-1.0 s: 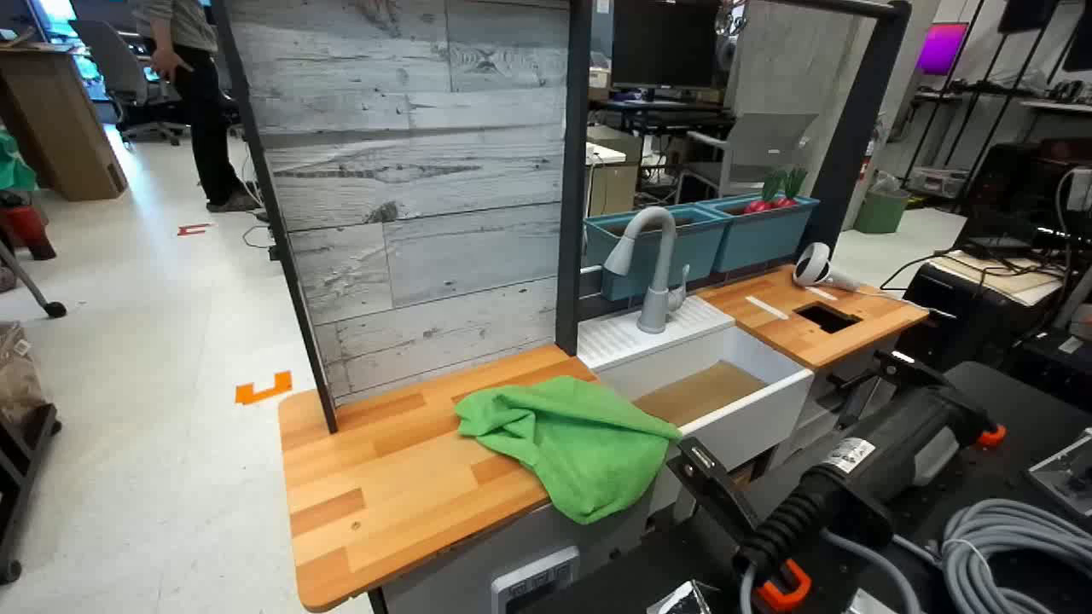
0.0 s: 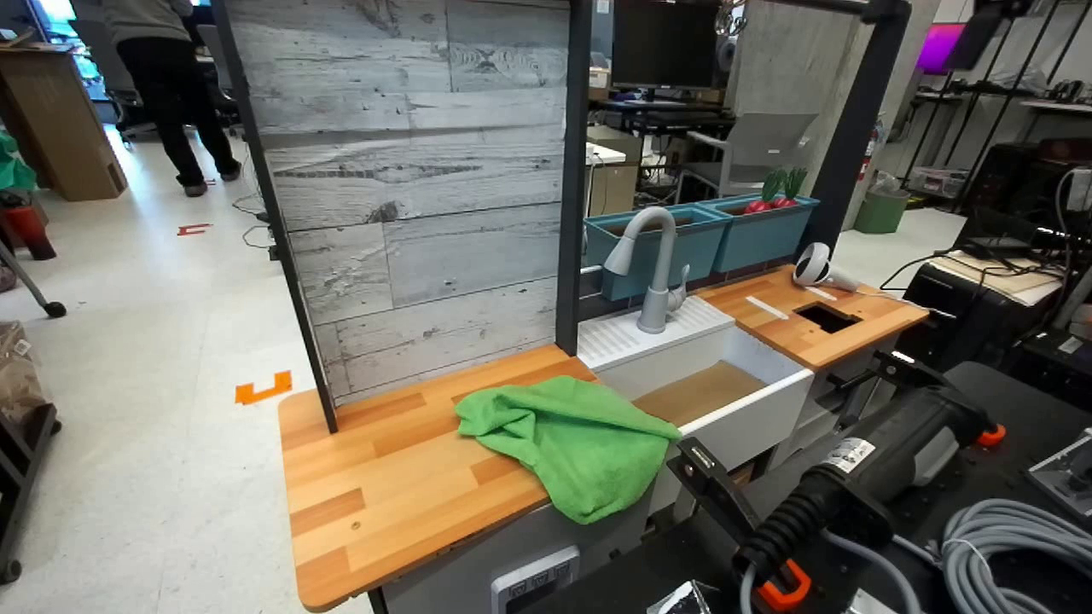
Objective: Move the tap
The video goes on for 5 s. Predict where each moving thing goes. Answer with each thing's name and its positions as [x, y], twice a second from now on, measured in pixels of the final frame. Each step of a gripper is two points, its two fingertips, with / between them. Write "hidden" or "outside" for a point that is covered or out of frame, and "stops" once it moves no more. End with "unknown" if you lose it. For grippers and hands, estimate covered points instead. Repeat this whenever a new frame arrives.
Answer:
gripper: [957, 68]/[880, 26] [783, 116]/[714, 77] [744, 154]/[682, 120] [735, 180]/[674, 148] [709, 205]/[655, 173] [691, 226]/[641, 196] [670, 239]/[643, 223] [674, 238]/[662, 233] [673, 245]/[673, 245] [676, 246]/[676, 246] [693, 238]/[668, 237]

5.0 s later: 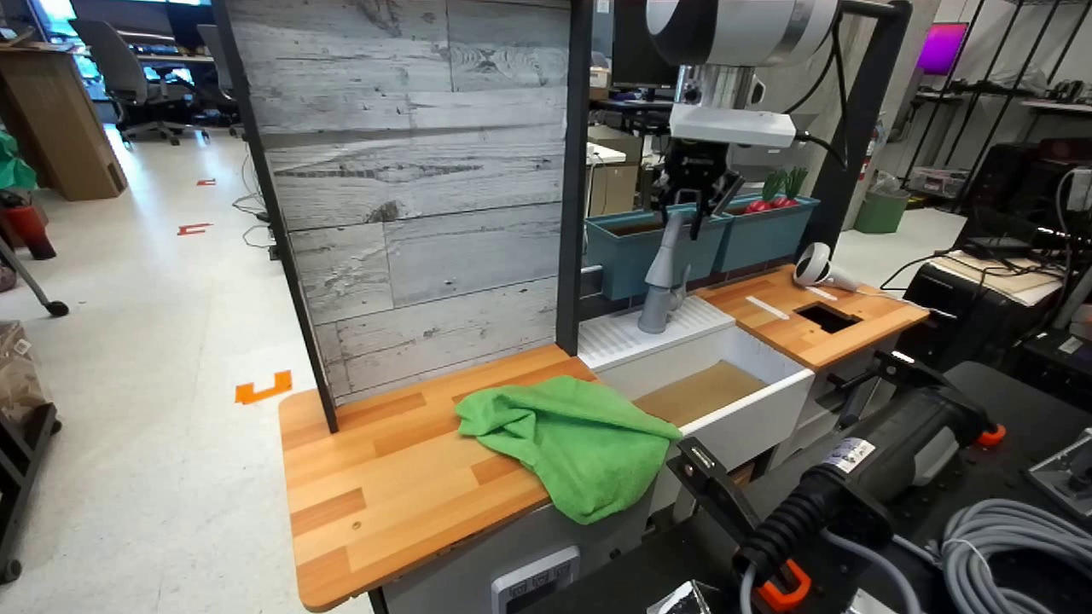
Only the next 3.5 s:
gripper: [693, 238]/[668, 237] [719, 234]/[664, 230] [712, 241]/[657, 234] [683, 249]/[657, 244] [690, 250]/[675, 248] [704, 249]/[691, 250] [711, 248]/[699, 250] [750, 240]/[713, 246]

